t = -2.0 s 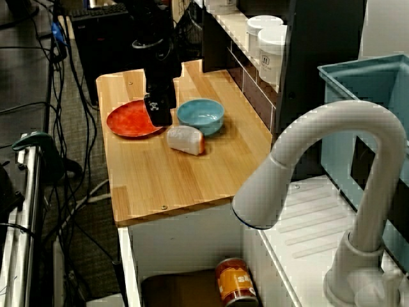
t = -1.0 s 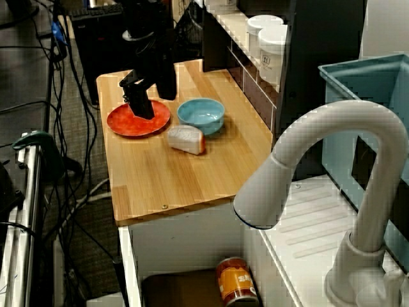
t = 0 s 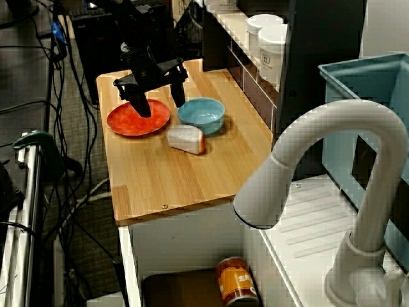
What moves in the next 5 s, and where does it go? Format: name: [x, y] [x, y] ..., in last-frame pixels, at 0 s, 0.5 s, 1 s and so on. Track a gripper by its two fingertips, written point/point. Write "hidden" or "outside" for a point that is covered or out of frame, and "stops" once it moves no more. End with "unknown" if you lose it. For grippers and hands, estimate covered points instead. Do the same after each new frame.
blue bowl: [201, 117] [201, 117] [201, 117] [201, 117] [201, 117] [199, 110] [196, 98] [177, 89] [168, 75] [164, 77] [160, 80]
black robot gripper: [146, 116]/[180, 106] [154, 113]/[187, 101] [165, 120]/[197, 107] [166, 130]/[194, 117] [170, 132]/[188, 123] [175, 121]/[185, 116] [173, 111]/[182, 104] [156, 104]/[165, 96] [148, 89]/[158, 80] [143, 90]/[158, 80] [138, 91]/[158, 81]

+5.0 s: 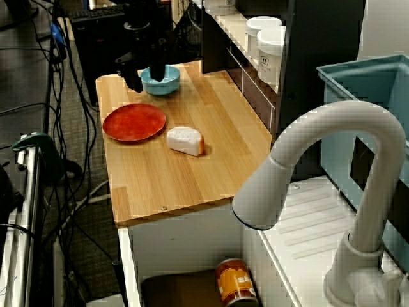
black robot gripper: [138, 91]/[158, 81] [140, 91]/[160, 80] [140, 95]/[158, 84] [158, 107]/[169, 91] [173, 125]/[184, 105] [174, 125]/[186, 105] [175, 129]/[187, 108] [177, 132]/[189, 111] [178, 136]/[190, 114] [182, 140]/[193, 117] [181, 142]/[192, 120]

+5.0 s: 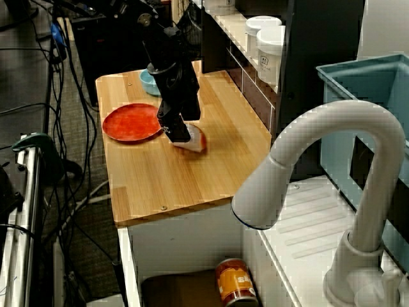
toy salmon sushi: [188, 138] [190, 135] [191, 132] [191, 129] [184, 124] [171, 114] [154, 106] [138, 99] [134, 108] [135, 118] [135, 118]
black robot gripper: [181, 142]/[192, 120] [182, 144]/[193, 122] [182, 139]/[191, 121] [180, 134]/[189, 118] [173, 127]/[182, 113] [160, 117]/[170, 103] [143, 108]/[154, 94] [127, 101]/[138, 88] [124, 109]/[134, 96] [125, 117]/[136, 102] [124, 107]/[138, 94]

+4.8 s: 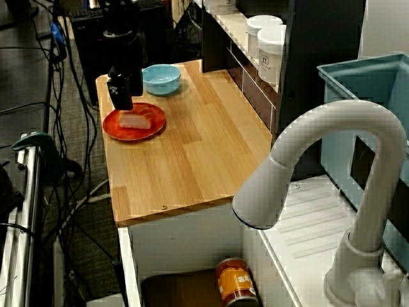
red plate: [134, 122] [134, 122] [134, 122] [134, 122] [134, 122] [134, 122] [136, 122] [143, 126] [153, 133] [170, 146] [189, 165]
toy salmon sushi: [135, 118] [135, 118] [135, 118] [135, 118] [135, 118] [135, 118] [138, 118] [145, 121] [155, 129] [171, 140] [190, 158]
black robot gripper: [124, 109]/[135, 96] [125, 105]/[141, 91] [125, 93]/[150, 84] [118, 101]/[142, 91] [110, 108]/[134, 99] [107, 112]/[131, 102] [109, 114]/[132, 104] [112, 120]/[135, 108] [119, 130]/[143, 116] [132, 144]/[155, 127] [146, 165]/[169, 145]

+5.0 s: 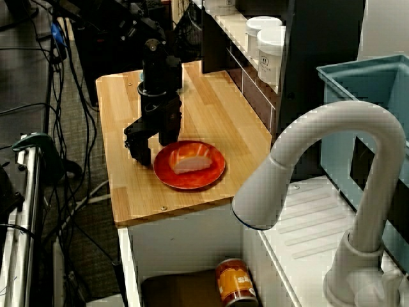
toy salmon sushi: [190, 158] [192, 158] [192, 158] [192, 158] [192, 158] [192, 158] [192, 158] [190, 154] [188, 149] [184, 135] [176, 91]
black robot gripper: [146, 165]/[169, 145] [143, 154]/[167, 140] [140, 144]/[161, 129] [149, 138]/[166, 121] [162, 144]/[174, 126] [174, 152]/[182, 133] [186, 161]/[189, 141] [190, 163]/[192, 143] [188, 160]/[191, 141] [185, 148]/[188, 130] [175, 105]/[179, 90]

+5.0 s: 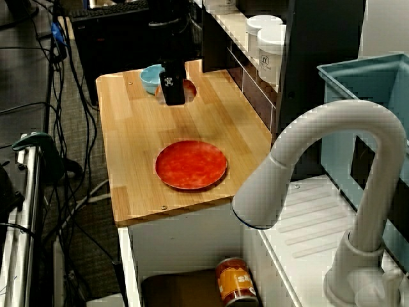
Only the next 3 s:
toy salmon sushi: [176, 91] [164, 90] [164, 104] [163, 115] [162, 124] stops
black robot gripper: [175, 105]/[179, 90] [164, 103]/[169, 88] [162, 118]/[168, 102] [161, 130]/[168, 113] [160, 137]/[166, 118] [155, 128]/[163, 111] [150, 119]/[160, 105]

